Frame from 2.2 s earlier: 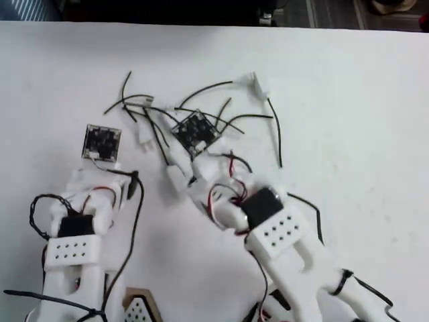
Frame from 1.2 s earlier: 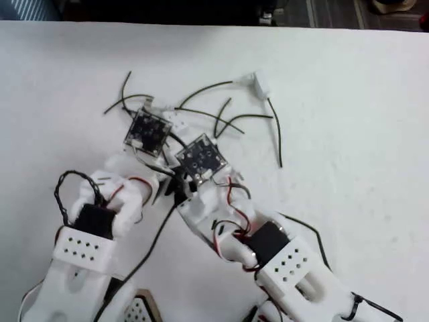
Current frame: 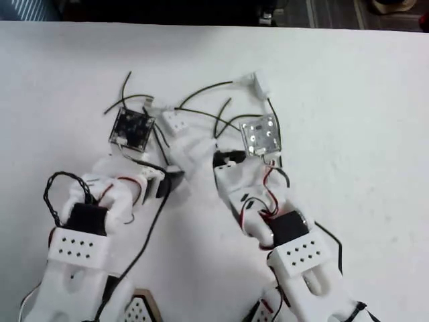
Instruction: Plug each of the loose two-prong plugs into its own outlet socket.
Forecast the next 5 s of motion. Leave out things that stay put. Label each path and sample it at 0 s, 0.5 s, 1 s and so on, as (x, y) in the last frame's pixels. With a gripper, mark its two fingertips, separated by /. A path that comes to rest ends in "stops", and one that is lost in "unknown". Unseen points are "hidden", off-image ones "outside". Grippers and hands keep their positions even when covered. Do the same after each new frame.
white two-prong plug with thick black lead: (229, 160) (229, 158) (229, 158) (229, 158) (229, 158) (229, 158) (229, 158) (233, 156) (245, 148) (253, 141) (252, 141)
white outlet socket with thick black lead: (177, 178) (174, 178) (148, 166) (147, 167) (148, 164) (147, 153) (119, 144) (114, 153) (127, 158) (138, 164) (154, 183)
white two-prong plug with black lead: hidden (145, 135) (145, 135) (145, 135) (145, 135) (144, 136) (141, 138) hidden hidden (127, 150) (127, 150)
white outlet socket with black lead: (181, 161) (181, 161) (181, 161) (181, 161) (181, 161) (178, 161) (169, 157) (170, 149) (170, 149) hidden hidden
white multi-hole outlet socket with black lead: (175, 122) (175, 122) (175, 122) (175, 122) (178, 123) (187, 125) (174, 125) (160, 127) stops
left gripper: (184, 172)/(158, 165) (189, 181)/(161, 164) (144, 178)/(118, 164) (150, 174)/(125, 160) (152, 179)/(140, 164) (154, 167)/(143, 155) (125, 143)/(114, 139) (125, 138)/(110, 142) (141, 141)/(127, 145) (156, 156)/(142, 152) (171, 182)/(157, 173)
right gripper: (218, 154)/(235, 153) (218, 154)/(235, 153) (218, 154)/(235, 153) (218, 154)/(235, 153) (218, 154)/(235, 153) (218, 154)/(235, 153) (218, 154)/(235, 153) (223, 152)/(240, 151) (235, 145)/(252, 145) (245, 138)/(261, 140) (244, 138)/(260, 141)

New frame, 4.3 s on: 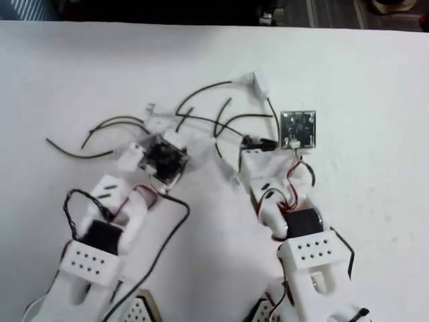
white two-prong plug with thick black lead: (253, 141) (253, 141) (250, 142) (246, 145) (241, 147) (239, 148) (223, 163) hidden hidden hidden hidden
white outlet socket with thick black lead: (132, 156) (148, 175) (158, 185) (158, 182) (159, 180) (158, 182) (156, 186) (156, 187) (156, 187) (156, 187) (159, 185)
left gripper: (150, 146)/(137, 143) (165, 172)/(151, 165) (174, 188)/(159, 177) (172, 190)/(157, 176) (170, 191)/(155, 175) (176, 191)/(152, 171) (151, 171)/(118, 150) (125, 171)/(86, 163) (116, 176)/(75, 174) stops
right gripper: (245, 138)/(261, 140) (244, 138)/(260, 141) (242, 138)/(258, 141) (237, 141)/(253, 143) (232, 143)/(248, 144) (231, 144)/(247, 145) (214, 160)/(230, 158) (176, 184)/(188, 176) (158, 192)/(168, 182) stops

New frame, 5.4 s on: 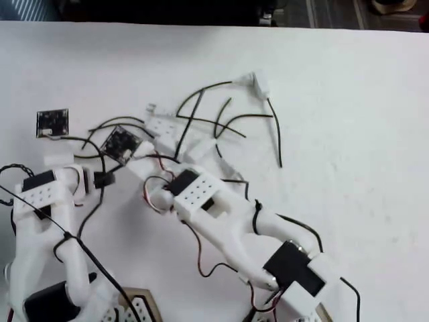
white outlet socket with thick black lead: (164, 182) (164, 185) (186, 184) hidden hidden hidden (260, 169) hidden hidden hidden hidden
white outlet socket with black lead: (200, 150) (200, 150) (207, 151) (232, 157) (252, 161) (257, 160) (259, 159) (254, 161) stops
white two-prong plug with black lead: (231, 172) (231, 172) (233, 171) (252, 172) (267, 172) hidden hidden (273, 168) stops
right gripper: (159, 189)/(169, 179) (159, 191)/(169, 180) (179, 191)/(189, 181) (201, 189)/(212, 181) (219, 188)/(230, 180) (219, 187)/(231, 179) (218, 184)/(229, 176) (211, 175)/(223, 168) (206, 172)/(219, 166) (200, 177)/(214, 174) (192, 180)/(206, 178)

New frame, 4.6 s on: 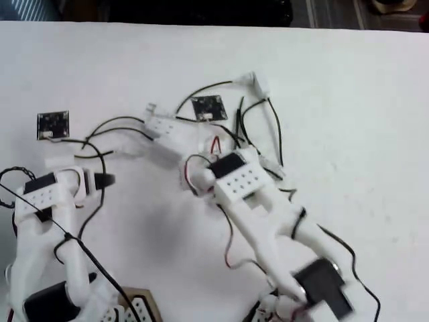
white two-prong plug with thick black lead: hidden (190, 184) (187, 183) (186, 182) (185, 180) (185, 178) (188, 180) (190, 181) (190, 177) (187, 170) (178, 176)
left gripper: (115, 179)/(74, 177) (115, 179)/(74, 177) (115, 179)/(74, 177) (115, 179)/(74, 177) (115, 179)/(74, 177) (115, 179)/(74, 177) (115, 179)/(74, 177) (115, 179)/(74, 177) (121, 167)/(79, 166) (131, 148)/(89, 148) (153, 144)/(109, 145)
right gripper: (199, 178)/(212, 175) (190, 180)/(204, 178) (186, 179)/(201, 178) (184, 178)/(199, 178) (183, 177)/(198, 176) (182, 175)/(197, 174) (184, 175)/(198, 174) (185, 175)/(200, 174) (184, 175)/(198, 172) (182, 176)/(195, 168) (173, 183)/(186, 174)

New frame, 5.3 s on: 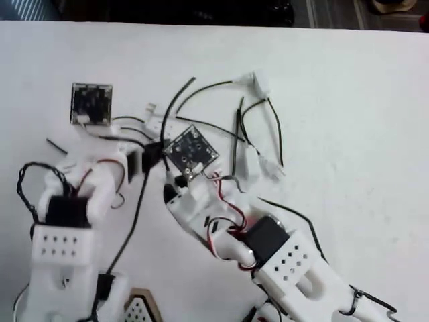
white two-prong plug with thick black lead: (172, 182) (196, 181) (227, 173) (231, 168) (232, 168) (231, 169) (234, 168) (235, 166) stops
left gripper: (168, 144)/(123, 146) (157, 167)/(115, 168) (130, 176)/(95, 181) (130, 187)/(99, 191) stops
right gripper: (166, 188)/(180, 179) (184, 187)/(199, 177) (210, 184)/(226, 172) (222, 177)/(236, 168) (223, 177)/(237, 169) (222, 178)/(237, 171) (225, 177)/(241, 170) (226, 175)/(242, 170) (224, 183)/(242, 179) (221, 185)/(242, 182) (225, 181)/(242, 179)

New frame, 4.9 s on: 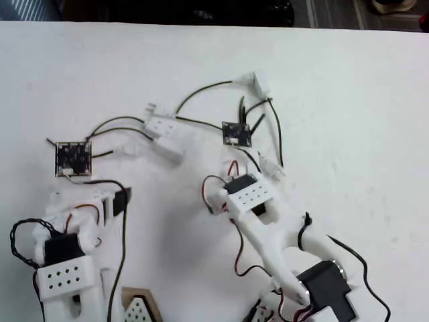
white two-prong plug with thick black lead: (237, 164) (227, 163) (217, 161) (251, 119) (276, 91) (290, 97) (290, 104) (290, 111) (290, 116) stops
white outlet socket with thick black lead: hidden hidden (229, 166) (264, 127) (284, 101) (284, 107) (284, 110) (285, 113) stops
right gripper: (226, 183)/(243, 181) (220, 175)/(238, 171) (214, 166)/(233, 161) (248, 127)/(266, 123) (272, 101)/(290, 100) (275, 107)/(293, 107) (262, 130)/(280, 126) (249, 154)/(268, 144) (237, 173)/(255, 160) (224, 176)/(243, 162) (210, 179)/(231, 165)

